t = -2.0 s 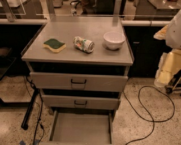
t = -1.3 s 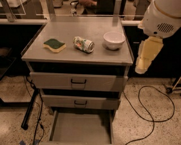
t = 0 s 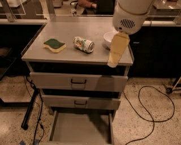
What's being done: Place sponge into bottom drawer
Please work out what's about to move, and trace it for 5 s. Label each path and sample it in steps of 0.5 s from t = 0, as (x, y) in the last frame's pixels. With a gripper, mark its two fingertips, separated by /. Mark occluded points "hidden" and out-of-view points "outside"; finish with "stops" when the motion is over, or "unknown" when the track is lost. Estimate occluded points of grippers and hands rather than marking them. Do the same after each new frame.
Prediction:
robot gripper: (112, 66)/(113, 57) (100, 60)/(103, 52) (86, 54)/(91, 46) (86, 54)/(91, 46) (75, 53)/(81, 44) (75, 54)/(82, 45) (69, 51)/(76, 42) (63, 47)/(71, 40) (55, 48)/(65, 40) (47, 45)/(57, 37) (46, 46)/(58, 37)

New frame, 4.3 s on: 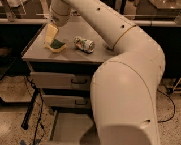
robot gripper: (47, 44)/(57, 36) (47, 46)/(58, 37) (46, 48)/(58, 38) (46, 49)/(58, 39) (46, 52)/(59, 40) (46, 52)/(59, 41) (46, 55)/(60, 42) (47, 56)/(60, 44) (48, 55)/(59, 44) (50, 53)/(58, 44) (51, 51)/(57, 44)

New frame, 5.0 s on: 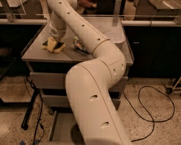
green and yellow sponge: (54, 46) (56, 43) (58, 41) (57, 42) (58, 40) (60, 41) (61, 48) (62, 48) (63, 54) (65, 60) (65, 66)
robot gripper: (51, 51)/(57, 44) (53, 49)/(59, 42) (56, 46)/(61, 39) (54, 48)/(60, 41) (55, 46)/(61, 39) (57, 47)/(62, 40) (58, 54)/(64, 46) (59, 55)/(64, 47) (60, 60)/(66, 52) (61, 67)/(67, 58) (61, 74)/(68, 65)

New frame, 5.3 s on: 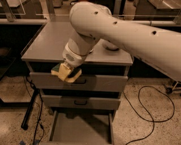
green and yellow sponge: (66, 72) (66, 89) (65, 101) (64, 111) (64, 118) (70, 123) (76, 129) (76, 130) (80, 130) (83, 132) (83, 133)
robot gripper: (62, 80)/(69, 71) (61, 96)/(69, 87) (60, 108)/(68, 99) (58, 117)/(67, 109) (59, 124)/(67, 116) (65, 129)/(73, 122) (70, 134)/(78, 127) (70, 135)/(78, 128) (75, 134)/(82, 128) (78, 135)/(85, 130) (79, 136)/(85, 131)

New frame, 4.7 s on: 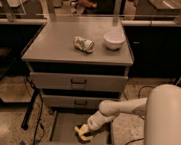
green and yellow sponge: (84, 133) (83, 134) (80, 133) (78, 131) stops
robot gripper: (79, 136)/(86, 131) (78, 137)/(85, 132) (76, 136)/(82, 131) (73, 134)/(80, 129) (74, 133)/(81, 129) (74, 133)/(81, 129) (74, 133)/(81, 129) stops

